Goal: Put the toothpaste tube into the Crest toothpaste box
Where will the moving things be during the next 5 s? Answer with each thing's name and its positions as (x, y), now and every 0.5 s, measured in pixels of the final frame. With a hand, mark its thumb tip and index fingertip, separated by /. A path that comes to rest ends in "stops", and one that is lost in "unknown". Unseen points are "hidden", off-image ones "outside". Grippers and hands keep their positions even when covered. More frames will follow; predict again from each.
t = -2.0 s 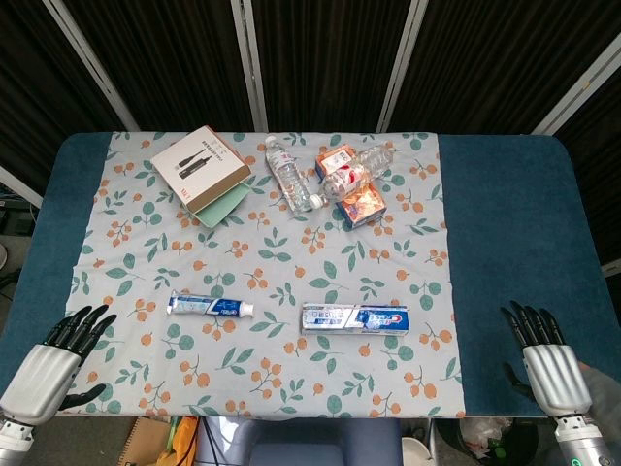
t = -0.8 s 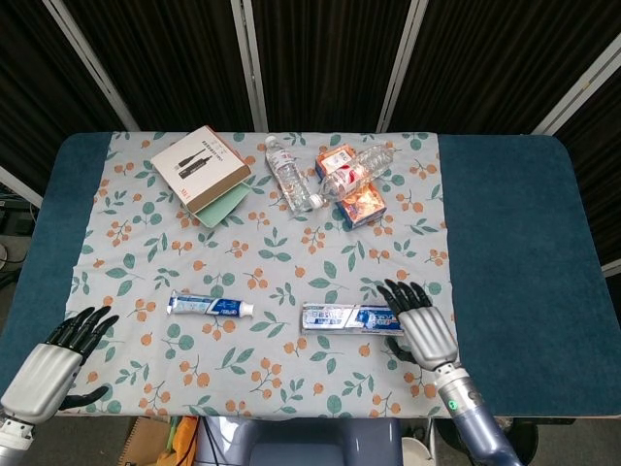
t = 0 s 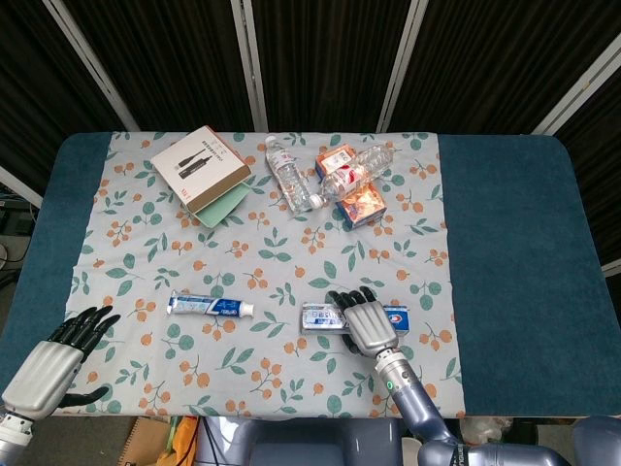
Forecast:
blue and white toothpaste tube: (210, 306) (210, 306) (210, 306) (210, 306) (209, 306) (209, 304) (210, 286) (220, 251) (242, 247) (257, 258) (273, 265)
Crest toothpaste box: (355, 319) (354, 327) (361, 321) (381, 311) (393, 306) (398, 305) (401, 305) (387, 310) (378, 310) (376, 306) (379, 304)
left robot hand: (108, 388)/(120, 316) (111, 390)/(123, 317) (140, 354)/(159, 303) (179, 316)/(199, 281) (193, 319)/(210, 291) (190, 316)/(206, 293) (187, 297)/(206, 275) (194, 259)/(217, 236) (212, 252)/(233, 228) (225, 262)/(247, 238) (242, 268)/(266, 244)
right robot hand: (343, 335)/(329, 293) (341, 336)/(333, 306) (346, 329)/(338, 298) (364, 320)/(358, 288) (376, 314)/(371, 282) (381, 311)/(376, 279) (383, 311)/(379, 277) (370, 317)/(367, 283) (361, 318)/(360, 283) (360, 314)/(361, 279) (363, 312)/(365, 277)

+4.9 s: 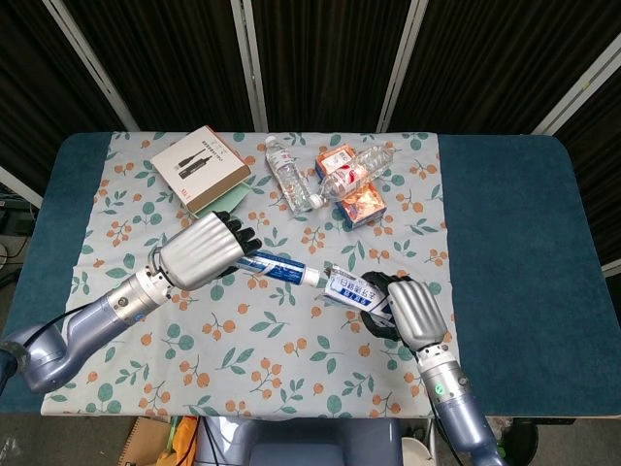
blue and white toothpaste tube: (268, 265) (294, 265) (325, 272) (340, 271) (347, 253) (369, 216) (393, 222) (413, 226) (473, 223) hidden hidden
Crest toothpaste box: (378, 304) (381, 303) (382, 308) (381, 314) (376, 308) (414, 276) (422, 277) (432, 272) (474, 255) (448, 290) (415, 322)
left robot hand: (237, 268)/(260, 244) (262, 267)/(288, 244) (296, 268)/(320, 251) (324, 274)/(349, 256) (335, 259)/(376, 234) (312, 233)/(350, 211) (246, 229)/(296, 188) (219, 260)/(255, 217) (145, 320)/(161, 269) (131, 346)/(140, 290) (121, 361)/(125, 301)
right robot hand: (362, 312)/(364, 277) (366, 312)/(368, 276) (368, 317)/(374, 279) (362, 315)/(373, 276) (366, 302)/(381, 264) (408, 277)/(427, 240) (416, 278)/(437, 242) (427, 275)/(452, 236) (467, 264)/(503, 220) (437, 291)/(459, 255) (403, 323)/(413, 293)

